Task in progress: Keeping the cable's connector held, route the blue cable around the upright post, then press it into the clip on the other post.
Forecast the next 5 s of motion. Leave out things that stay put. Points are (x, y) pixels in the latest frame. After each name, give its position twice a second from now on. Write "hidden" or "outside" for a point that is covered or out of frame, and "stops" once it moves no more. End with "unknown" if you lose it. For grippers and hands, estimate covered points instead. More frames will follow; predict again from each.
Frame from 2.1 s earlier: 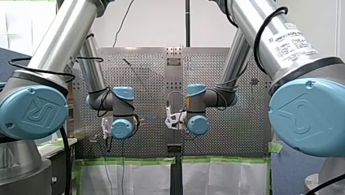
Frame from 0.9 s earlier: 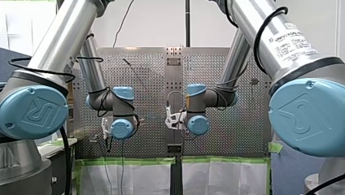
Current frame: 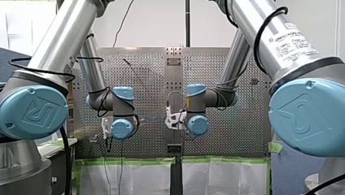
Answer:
blue cable: (122, 153) (122, 153) (122, 153) (122, 153) (122, 153) (122, 154) (121, 156) (120, 160) (121, 158) (121, 151) (121, 142)
robot's left gripper: (135, 119) (135, 119) (135, 119) (135, 119) (135, 119) (136, 119) (136, 119) (132, 134) (134, 133) (134, 124) (133, 111)
robot's right gripper: (185, 115) (185, 115) (185, 115) (185, 115) (185, 115) (185, 122) (187, 138) (187, 139) (186, 137) (177, 114) (175, 93)

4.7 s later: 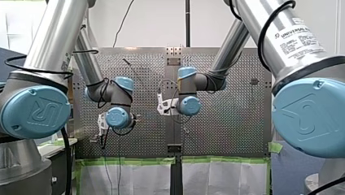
blue cable: (121, 148) (122, 139) (121, 134) (120, 129) (118, 122) (117, 119) (115, 117) (112, 119) (109, 121) (106, 124) (108, 127)
robot's left gripper: (133, 120) (133, 104) (129, 87) (126, 67) (125, 55) (122, 46) (118, 47) (110, 55) (110, 56) (113, 69) (118, 74)
robot's right gripper: (175, 105) (176, 84) (176, 88) (171, 77) (168, 64) (167, 52) (164, 53) (164, 55) (163, 63) (165, 70) (163, 88)

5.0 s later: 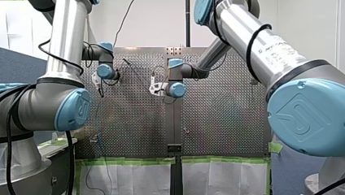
blue cable: (108, 127) (118, 129) (127, 132) (126, 133) (124, 134) (126, 135) (128, 134) (130, 130) (132, 126) (133, 124) (133, 122)
robot's left gripper: (118, 74) (119, 74) (121, 82) stops
robot's right gripper: (163, 88) (163, 102) (163, 108) (166, 119) (168, 132) (171, 150) (178, 171) (189, 183) (201, 191) (206, 177) (207, 169)

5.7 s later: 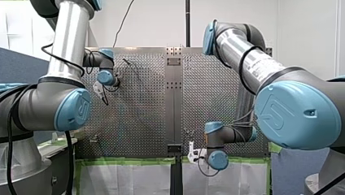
robot's left gripper: (118, 81) (117, 81) (116, 81) (118, 83) (117, 85) (118, 82) (117, 79) (117, 77) (113, 80) (110, 82) (111, 82)
robot's right gripper: (206, 154) (204, 135) (206, 143) stops

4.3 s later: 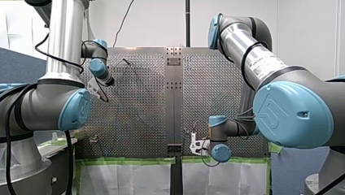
robot's left gripper: (111, 81) (110, 82) (112, 81) (110, 76) (111, 76) (110, 75) (110, 76) (110, 78) (105, 79) stops

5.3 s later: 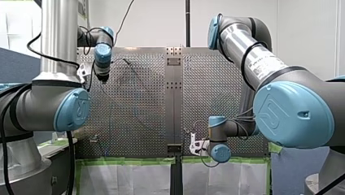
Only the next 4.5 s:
robot's left gripper: (104, 78) (105, 77) (105, 73) (107, 68) (112, 61) (113, 57) (116, 53) (114, 50) (116, 49) (114, 58)

